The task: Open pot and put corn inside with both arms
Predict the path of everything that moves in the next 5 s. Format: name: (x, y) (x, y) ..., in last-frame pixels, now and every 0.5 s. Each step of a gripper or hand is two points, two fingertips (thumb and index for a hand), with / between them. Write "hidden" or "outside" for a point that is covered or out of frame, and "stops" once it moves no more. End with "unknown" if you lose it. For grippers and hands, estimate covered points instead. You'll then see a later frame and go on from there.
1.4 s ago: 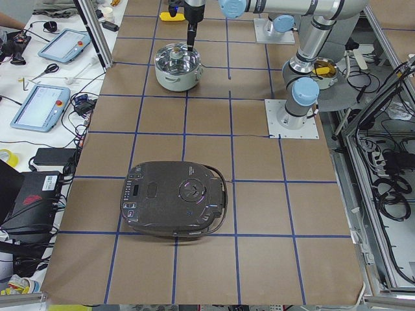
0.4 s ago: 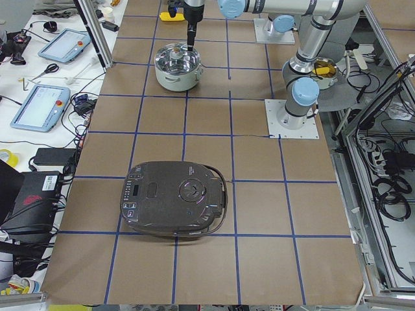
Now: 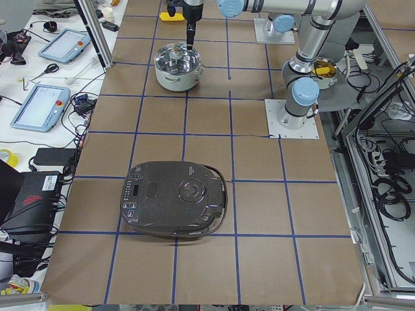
glass pot lid: (177, 58) (177, 58) (177, 58) (177, 58) (177, 58) (177, 58) (177, 58) (177, 58) (173, 56) (172, 66) (175, 98)
human hand: outside outside outside (18, 26)/(22, 25) (14, 29)/(19, 29) (8, 36)/(13, 36) (3, 41)/(9, 41) outside outside outside outside
robot's left gripper: (189, 51)/(190, 38) (190, 51)/(191, 38) (189, 50)/(190, 37) (179, 49)/(181, 37) (173, 54)/(174, 42) (174, 58)/(174, 48) (174, 59)/(174, 50) (174, 57)/(174, 51) (172, 48)/(173, 42) (166, 63)/(166, 56) (168, 101)/(168, 94)
robot's right gripper: outside outside outside outside outside outside outside outside outside (182, 6)/outside (175, 15)/(177, 7)

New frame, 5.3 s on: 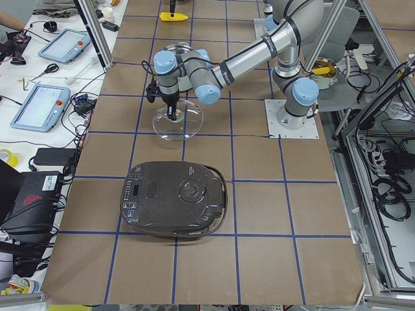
glass pot lid: (178, 120) (180, 128) (181, 134) stops
yellow corn cob: (174, 17) (174, 17) (172, 15) (168, 7) (168, 18) (170, 32) (173, 47) (177, 62) (177, 66) stops
robot's left gripper: (174, 120)/(175, 112) (177, 129)/(178, 122) (177, 133)/(178, 126) (177, 134)/(178, 127) (177, 134)/(178, 126) (177, 135)/(179, 126) (173, 132)/(176, 118) (173, 110)/(177, 95) (181, 81)/(182, 67) (190, 52)/(191, 39) (194, 42)/(195, 29)
robot's right gripper: (173, 19)/(174, 11) (172, 22)/(173, 15) (172, 24)/(173, 18) (166, 14)/(167, 11) (161, 15)/(162, 12) (166, 35)/(166, 31) (172, 52)/(172, 48) (175, 60)/(175, 52) (168, 43)/(170, 32) (174, 11)/(178, 1) outside

